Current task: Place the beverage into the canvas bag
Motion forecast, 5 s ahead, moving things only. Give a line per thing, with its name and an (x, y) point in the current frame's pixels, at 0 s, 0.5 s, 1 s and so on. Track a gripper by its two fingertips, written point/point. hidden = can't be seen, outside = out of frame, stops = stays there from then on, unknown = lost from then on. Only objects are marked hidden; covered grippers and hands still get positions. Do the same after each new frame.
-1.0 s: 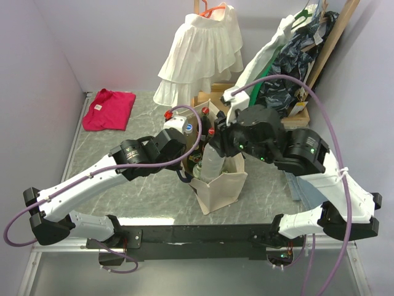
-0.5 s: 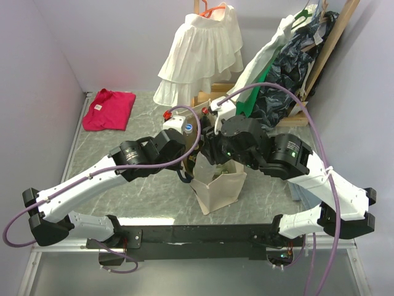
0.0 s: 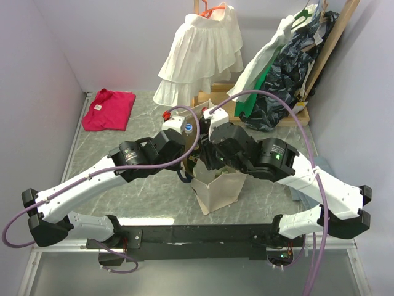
clear plastic bottle with blue cap: (204, 170) (205, 173) (206, 175) (207, 178) hidden hidden hidden hidden hidden hidden hidden
robot's left gripper: (180, 159)/(180, 159) (180, 159)/(180, 159) (179, 159)/(179, 159) (180, 159)/(180, 159) (182, 157)/(183, 157) (184, 152)/(185, 152) stops
robot's right gripper: (201, 156)/(208, 152) (201, 161)/(208, 157) (201, 163)/(208, 160) (202, 169)/(209, 166) (201, 172)/(208, 169) (201, 174)/(208, 170) (200, 174)/(206, 171) (199, 175)/(206, 172) (199, 175)/(206, 172) (199, 175)/(206, 172) (193, 179)/(204, 174)

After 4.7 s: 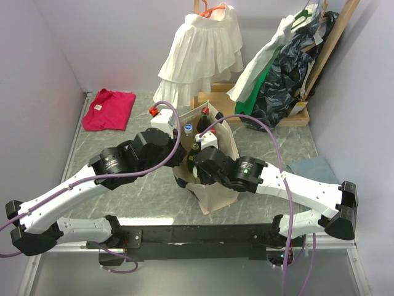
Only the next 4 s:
robot's left gripper: (183, 151)/(186, 152) (183, 151)/(186, 152) (182, 151)/(186, 151) (183, 151)/(186, 152) (183, 150)/(187, 151) (178, 149)/(192, 152) (167, 144)/(191, 149) (158, 142)/(182, 145) (146, 147)/(170, 147)
robot's right gripper: (198, 175)/(205, 172) (192, 180)/(205, 174) (194, 179)/(208, 173) (196, 176)/(211, 171) (198, 173)/(214, 167) (208, 160)/(224, 155) (230, 149)/(249, 146) (239, 152)/(258, 149) (242, 156)/(261, 153)

